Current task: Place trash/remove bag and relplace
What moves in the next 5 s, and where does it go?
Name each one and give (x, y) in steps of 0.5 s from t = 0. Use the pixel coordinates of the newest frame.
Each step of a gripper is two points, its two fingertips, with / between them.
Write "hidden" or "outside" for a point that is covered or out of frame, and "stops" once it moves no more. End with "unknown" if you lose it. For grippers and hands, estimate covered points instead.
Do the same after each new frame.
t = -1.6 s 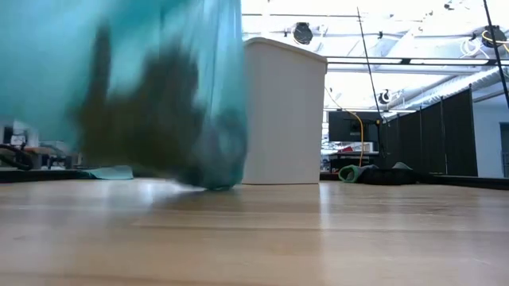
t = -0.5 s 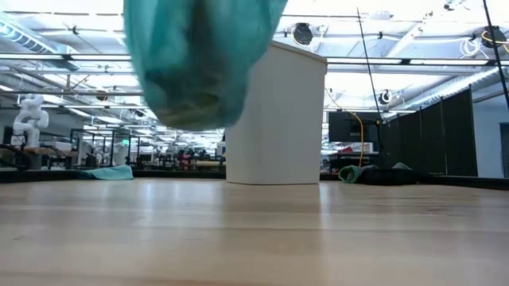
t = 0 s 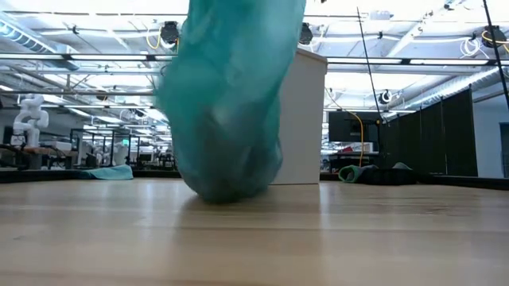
green trash bag: (231, 87) (195, 87) (159, 87) (172, 76) (189, 70) (221, 82) (253, 94) (276, 103) (266, 102) (264, 101) (262, 99)

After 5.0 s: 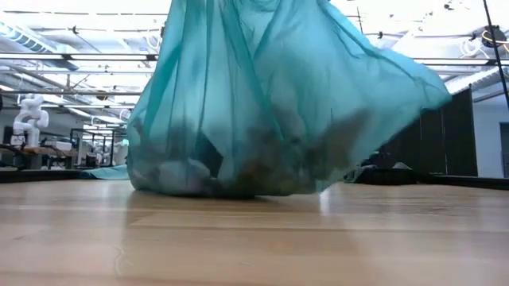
green trash bag: (262, 99) (264, 101) (265, 104) (266, 105) (266, 106) stops

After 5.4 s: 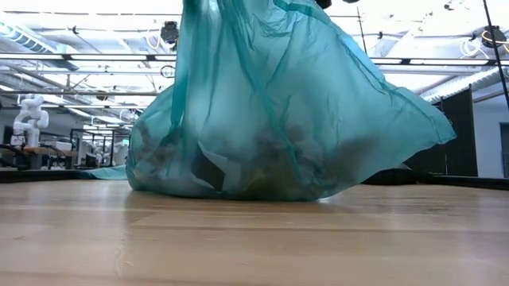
green trash bag: (267, 110) (266, 110) (267, 111) (266, 111) (264, 110) (261, 108) (261, 108) (261, 106) (262, 102) (258, 80) (181, 71)
robot's left gripper: (202, 1)/outside (205, 10)/(217, 3) (217, 13)/(229, 6) (222, 15)/(223, 14) outside outside outside outside outside outside outside

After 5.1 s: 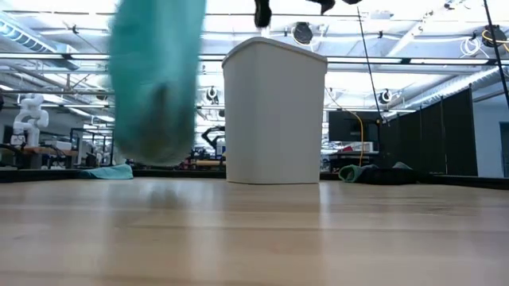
green trash bag: (156, 71) (72, 83) (151, 89) (157, 91) (161, 92) (159, 92) (158, 90) (132, 75) (79, 60) (69, 76) (138, 102)
white plastic trash bin: (274, 113) (274, 113) (274, 113) (287, 108) (310, 104) (334, 104) (329, 104) (324, 103) stops
robot's right gripper: outside (259, 43)/(259, 44) (307, 56)/(312, 59) (301, 77)/(310, 83) (346, 86)/(346, 86) (370, 88)/(370, 88) (355, 53)/(364, 60) outside outside outside outside

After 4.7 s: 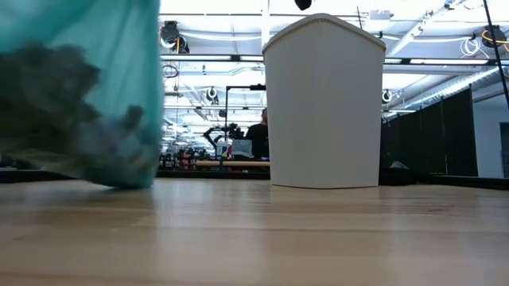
green trash bag: (76, 87) (179, 111) (145, 111) (126, 111) (126, 111) (126, 111) (126, 111) (126, 111) (113, 105) (55, 94) (58, 100)
white plastic trash bin: (324, 103) (324, 103) (331, 96) (341, 96) (356, 99) (361, 101) stops
robot's left gripper: outside outside (100, 16)/(100, 16) (92, 11)/(92, 11) (92, 11)/(92, 11) (93, 12)/(93, 12) (90, 13)/(90, 13) (89, 13)/(89, 13) outside outside outside
robot's right gripper: outside outside (211, 25)/(212, 28) (215, 35)/(215, 37) (263, 32)/(263, 33) outside (211, 7)/(211, 7) (170, 55)/(170, 55) (150, 88)/(150, 88) (167, 72)/(167, 72) (175, 22)/(175, 22)

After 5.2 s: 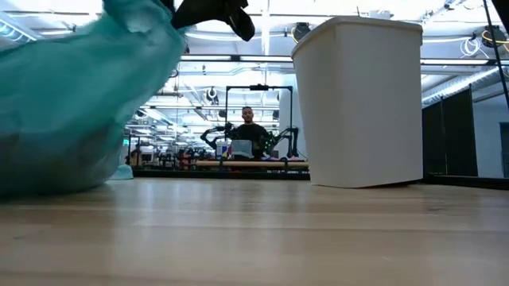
green trash bag: (68, 103) (113, 123) (142, 133) (157, 127) (187, 111) (204, 105) (203, 102) (196, 100) (173, 106) (169, 109) (164, 113)
robot's left gripper: (183, 38)/(183, 38) (197, 69)/(197, 69) (211, 58)/(211, 58) (229, 24)/(229, 24) outside outside outside (111, 5)/(111, 5) (109, 24)/(109, 24) (128, 3)/(128, 3) (129, 6)/(129, 6)
robot's right gripper: (176, 24)/(176, 24) (182, 31)/(182, 31) (177, 78)/(177, 78) (171, 131)/(171, 131) (172, 140)/(172, 140) (202, 41)/(202, 41) (226, 1)/(226, 1) outside (199, 63)/(199, 63) (199, 62)/(199, 62) (196, 123)/(196, 123)

